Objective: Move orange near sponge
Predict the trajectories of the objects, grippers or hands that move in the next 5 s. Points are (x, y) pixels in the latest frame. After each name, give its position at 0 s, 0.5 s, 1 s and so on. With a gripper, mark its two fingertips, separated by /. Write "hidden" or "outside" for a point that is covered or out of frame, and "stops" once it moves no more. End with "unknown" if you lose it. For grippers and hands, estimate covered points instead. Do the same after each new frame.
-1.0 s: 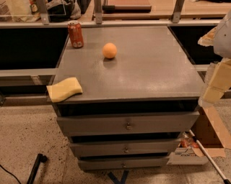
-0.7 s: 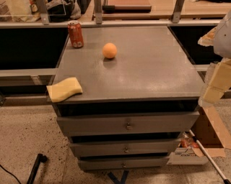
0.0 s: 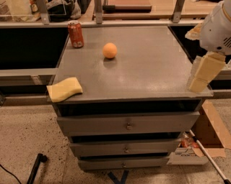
robot gripper with yellow fingers: (192, 93)/(185, 36) (170, 78)/(169, 30) (151, 62)/(156, 23) (140, 55)/(148, 18) (136, 56)/(144, 20) (123, 57)/(134, 27) (113, 56)/(126, 29) (107, 55)/(120, 29) (105, 54)/(118, 28) (105, 57)/(117, 33) (105, 59)/(116, 37)

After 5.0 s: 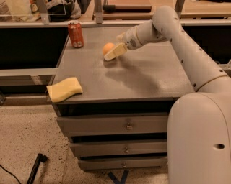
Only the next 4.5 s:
orange: (110, 51) (108, 50) (107, 50) (105, 47) (103, 45) (99, 43) (93, 43) (88, 51) (84, 57) (84, 60)
robot gripper with yellow fingers: (105, 59)/(116, 37) (104, 58)/(112, 42) (103, 58)/(107, 47) (101, 56)/(105, 44) (99, 54)/(103, 42) (96, 52)/(100, 40) (91, 54)/(94, 40) (87, 61)/(89, 47) (84, 68)/(85, 52) (84, 71)/(84, 55)

